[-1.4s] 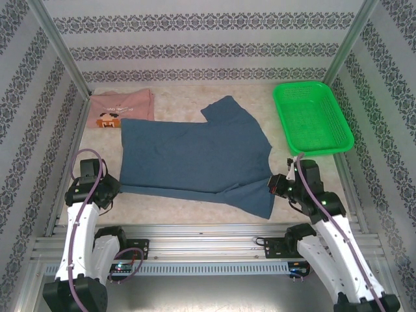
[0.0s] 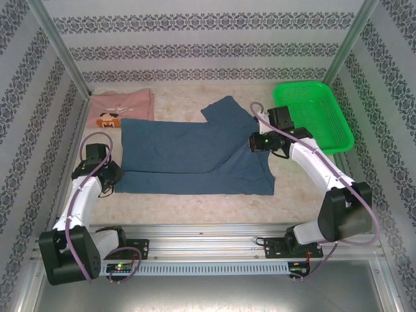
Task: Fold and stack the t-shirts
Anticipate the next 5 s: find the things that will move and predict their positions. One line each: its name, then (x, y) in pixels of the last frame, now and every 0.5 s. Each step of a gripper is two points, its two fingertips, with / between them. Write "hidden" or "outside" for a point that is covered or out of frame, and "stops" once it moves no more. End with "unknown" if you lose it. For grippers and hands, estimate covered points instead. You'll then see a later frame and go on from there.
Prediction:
blue t-shirt: (200, 152) (200, 152) (200, 151) (200, 150) (201, 149) (202, 149) (202, 149) (203, 147) (204, 145) (205, 144) (208, 135)
robot's left gripper: (115, 178)/(115, 177) (117, 177)/(117, 176) (114, 177)/(115, 177) (116, 168)/(116, 168) (121, 162)/(121, 162) (129, 162)/(129, 162) (124, 165)/(125, 164) (128, 163)/(130, 162) (120, 170)/(123, 168) (119, 166)/(120, 166) (104, 120)/(105, 120)
robot's right gripper: (251, 142)/(251, 142) (251, 143)/(251, 142) (254, 141)/(254, 141) (257, 139)/(257, 139) (262, 132)/(262, 132) (264, 133)/(264, 133) (265, 132)/(265, 132) (266, 130)/(266, 130) (266, 130)/(266, 130) (267, 128)/(267, 128) (281, 89)/(282, 90)

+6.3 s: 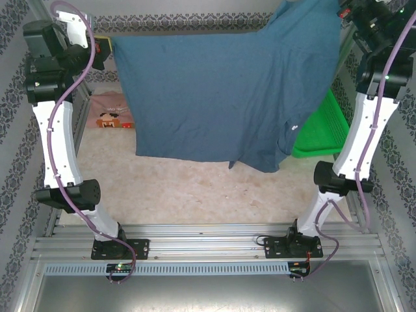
blue t-shirt: (226, 88) (240, 99) (244, 123) (232, 136) (227, 140) (222, 144) (221, 144) (220, 145) (220, 146) (227, 142) (238, 127)
robot's left gripper: (107, 40)/(108, 40) (123, 80)/(123, 80) (150, 139)/(150, 139) (156, 167)/(156, 167) (152, 174)/(157, 170) (150, 191)/(154, 178) (156, 191)/(158, 179) (161, 201)/(165, 190) (162, 201)/(165, 195) (165, 189)/(166, 189) (138, 113)/(138, 113)
robot's right gripper: outside (332, 10)/(332, 10) (295, 82)/(295, 82) (292, 95)/(292, 96) (292, 97)/(292, 97) (292, 97)/(292, 97) (291, 97)/(292, 97) (290, 99)/(291, 100) (289, 102)/(290, 103) (289, 104)/(289, 104) (294, 85)/(294, 85)

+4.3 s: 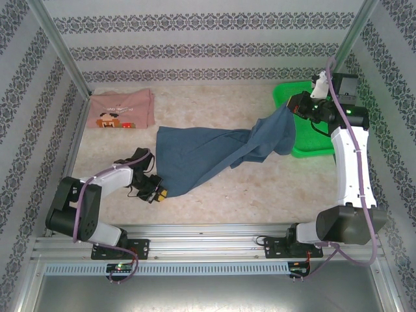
blue t-shirt: (220, 147) (237, 134) (221, 111) (213, 99) (213, 95) (212, 94) (210, 106) (208, 139) (205, 165) (205, 162) (205, 161)
robot's left gripper: (164, 197)/(165, 196) (155, 154)/(155, 154) (116, 70)/(116, 69) (122, 17)/(123, 17) (104, 2)/(104, 2) (94, 4)/(94, 4) (123, 136)/(123, 136) (114, 195)/(114, 195) (113, 193)/(113, 193) (119, 181)/(119, 181) (121, 173)/(121, 173)
robot's right gripper: (289, 103)/(289, 104) (289, 102)/(290, 102) (310, 51)/(311, 51) (311, 3)/(311, 3) outside outside (288, 127)/(289, 127) (284, 173)/(285, 173) (280, 171)/(280, 171) (277, 152)/(278, 152) (280, 151)/(281, 152)

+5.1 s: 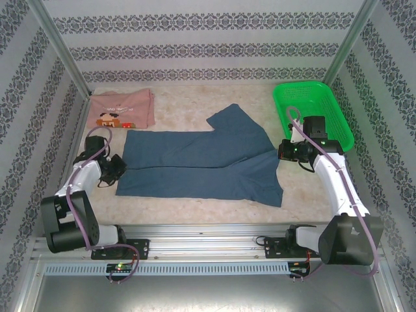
robot's left gripper: (123, 171)/(124, 171) (122, 174)/(122, 174) (118, 161)/(135, 146) (131, 185)/(146, 168) (131, 185)/(146, 169) (149, 169)/(165, 156) (145, 179)/(162, 167) (136, 184)/(152, 170) (135, 185)/(151, 171) (134, 174)/(151, 161) (138, 165)/(156, 154)
robot's right gripper: (281, 151)/(281, 151) (279, 152)/(280, 152) (269, 146)/(270, 146) (257, 140)/(260, 139) (251, 133)/(258, 133) (257, 152)/(269, 156) (244, 150)/(252, 152) (232, 148)/(239, 149) (255, 137)/(264, 140) (233, 140)/(243, 143) (240, 150)/(240, 150)

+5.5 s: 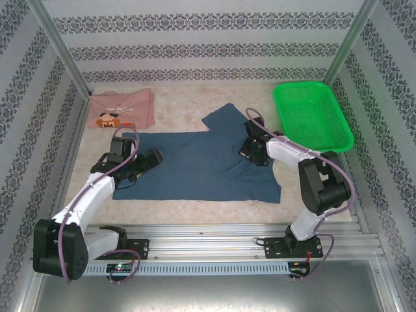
robot's left gripper: (142, 170)/(160, 158) (148, 171)/(166, 161) (160, 168)/(179, 160) (165, 163)/(184, 157) (160, 164)/(179, 160) (155, 168)/(175, 164) (151, 179)/(171, 174) (148, 186)/(169, 180) (144, 189)/(165, 182) (140, 182)/(160, 173) (142, 170)/(163, 162)
robot's right gripper: (248, 156)/(248, 156) (255, 164)/(256, 165) (259, 172)/(265, 178) (237, 154)/(246, 157) (234, 165)/(242, 168) (237, 164)/(243, 166) (239, 158)/(240, 158) (231, 151)/(231, 151) (223, 151)/(225, 151) (220, 143)/(231, 144) (253, 150)/(259, 153)

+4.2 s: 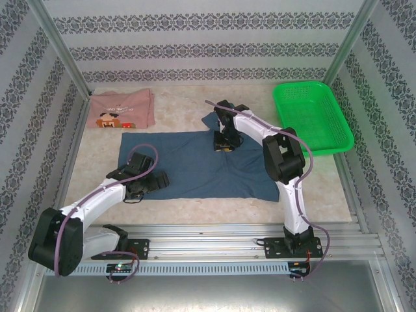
robot's left gripper: (143, 189)/(164, 182) (140, 176)/(161, 167) (139, 168)/(159, 159) (123, 176)/(143, 165) (111, 172)/(131, 159) (109, 163)/(126, 149) (97, 138)/(111, 124) (109, 144)/(120, 132) (119, 144)/(128, 133) (119, 143)/(127, 134) (135, 137)/(137, 136)
robot's right gripper: (219, 150)/(225, 150) (242, 139)/(253, 142) (252, 154)/(257, 156) (249, 146)/(254, 148) (265, 130)/(284, 137) (282, 147)/(300, 157) (262, 115)/(279, 122) (236, 97)/(249, 102) (230, 105)/(241, 111) (230, 102)/(240, 109) (231, 102)/(238, 108)

